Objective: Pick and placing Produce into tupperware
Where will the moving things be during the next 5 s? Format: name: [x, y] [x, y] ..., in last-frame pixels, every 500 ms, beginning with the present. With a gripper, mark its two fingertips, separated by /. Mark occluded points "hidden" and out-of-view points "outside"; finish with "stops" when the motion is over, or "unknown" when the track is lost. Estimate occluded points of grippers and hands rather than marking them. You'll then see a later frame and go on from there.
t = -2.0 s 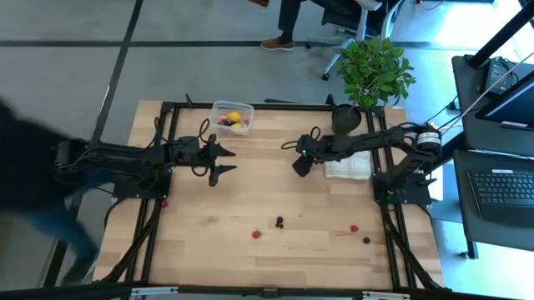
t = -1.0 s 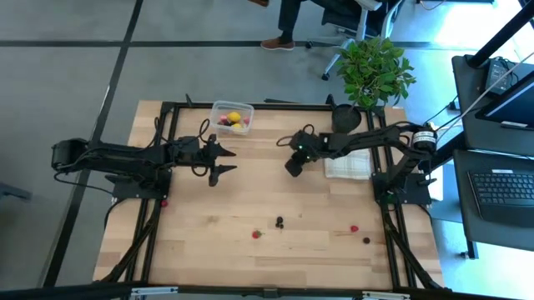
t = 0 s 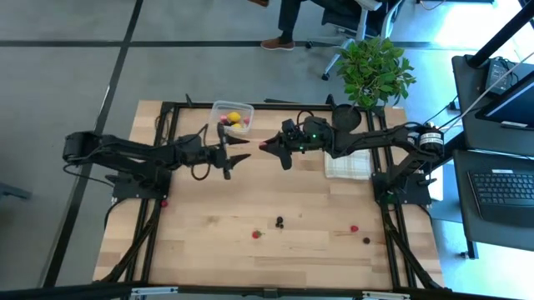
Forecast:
pinkish-red berry: [262, 146] [262, 147] [262, 149] [262, 150] [262, 150] [261, 148] [247, 124] hidden hidden hidden [219, 120]
robot's left gripper: [250, 142]/[251, 154] [264, 141]/[265, 153] [265, 143]/[266, 154] [265, 145]/[266, 153] [265, 146]/[266, 152] [264, 143]/[265, 148] [245, 116]/[247, 120] [230, 111]/[232, 114] [225, 119]/[229, 122] [226, 117]/[230, 121] [234, 106]/[241, 113]
robot's right gripper: [260, 147]/[260, 145] [260, 149]/[261, 146] [260, 150]/[260, 148] [260, 153]/[260, 150] [260, 153]/[260, 150] [262, 158]/[262, 149] [274, 165]/[277, 155] stops

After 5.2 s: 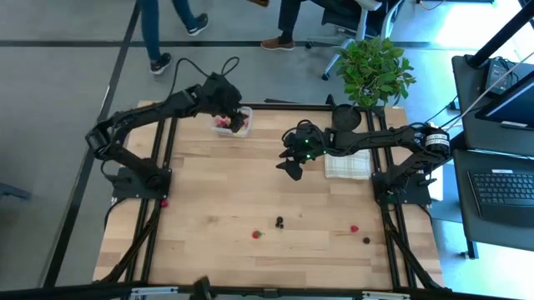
blackberry: [279, 220] [279, 220] [279, 220] [279, 220] [278, 219] [272, 216] [265, 211] [256, 204] [256, 201] hidden hidden
robot's left gripper: [243, 107]/[248, 117] [259, 144]/[258, 157] [252, 182]/[249, 195] [247, 194]/[242, 207] [246, 195]/[242, 208] [246, 195]/[242, 208] [246, 195]/[242, 208] [246, 197]/[241, 209] [245, 194]/[242, 206] [244, 191]/[243, 203] [253, 189]/[252, 201]
robot's right gripper: [277, 167]/[280, 157] [278, 184]/[278, 172] [281, 206]/[278, 193] [279, 216]/[278, 202] [281, 221]/[281, 208] [282, 222]/[282, 209] [278, 220]/[278, 206] [265, 210]/[264, 197] [262, 206]/[262, 192] [280, 205]/[281, 192] [289, 201]/[290, 188]

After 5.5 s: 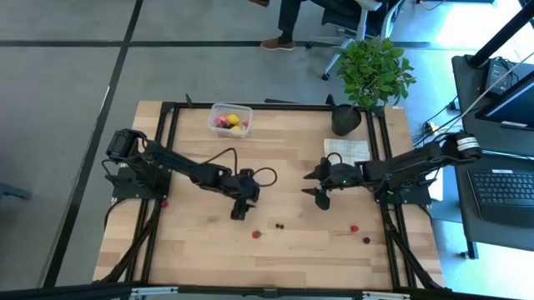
robot's left gripper: [258, 194]/[255, 206] [259, 186]/[261, 197] [259, 195]/[262, 206] [252, 194]/[256, 205] [250, 194]/[253, 205] [248, 197]/[250, 205] [248, 198]/[249, 203] [249, 175]/[251, 180] [231, 119]/[235, 123] [227, 122]/[231, 125] [226, 121]/[231, 125]

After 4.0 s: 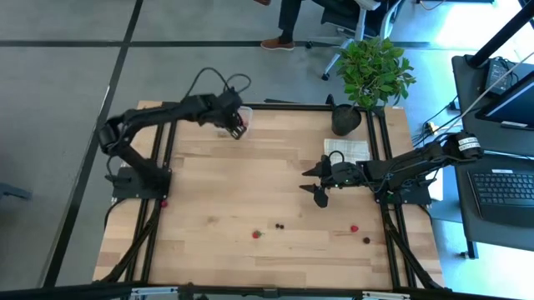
strawberry with green top: [257, 234] [257, 234] [257, 234] [257, 234] [257, 234] [257, 234] [257, 234] [257, 234] [257, 234] [256, 233] [252, 207]
robot's left gripper: [231, 119]/[235, 123] [227, 122]/[231, 125] [226, 121]/[231, 125] [247, 102]/[252, 109] [258, 162]/[257, 171] [254, 221]/[248, 234] [256, 230]/[250, 243] [258, 229]/[254, 242] [260, 229]/[257, 242] [258, 230]/[256, 239] [256, 214]/[256, 219]

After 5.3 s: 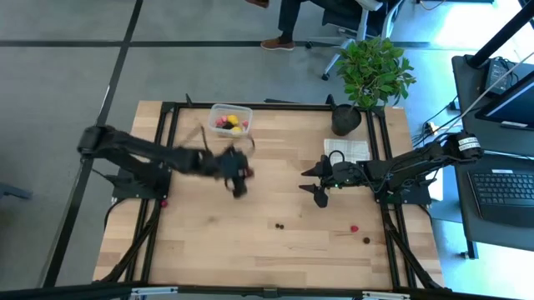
strawberry with green top: [249, 172] hidden hidden hidden hidden hidden [224, 119] stops
robot's left gripper: [253, 172]/[254, 176] [229, 115]/[232, 119] [227, 121]/[230, 124] [227, 120]/[232, 125] [235, 109]/[240, 116] [224, 158]/[224, 168] [206, 184]/[206, 193] [184, 194]/[188, 200] [171, 200]/[173, 205] stops

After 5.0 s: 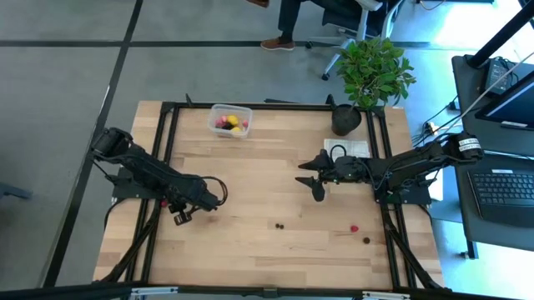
robot's left gripper: [168, 202]/[170, 206] [167, 199]/[170, 209] [167, 199]/[170, 210] [165, 199]/[166, 209] [167, 200]/[167, 210] [162, 200]/[162, 209] [163, 201]/[163, 207] [163, 203]/[163, 206] [177, 211]/[177, 214] [218, 210]/[218, 212] [242, 179]/[242, 182]

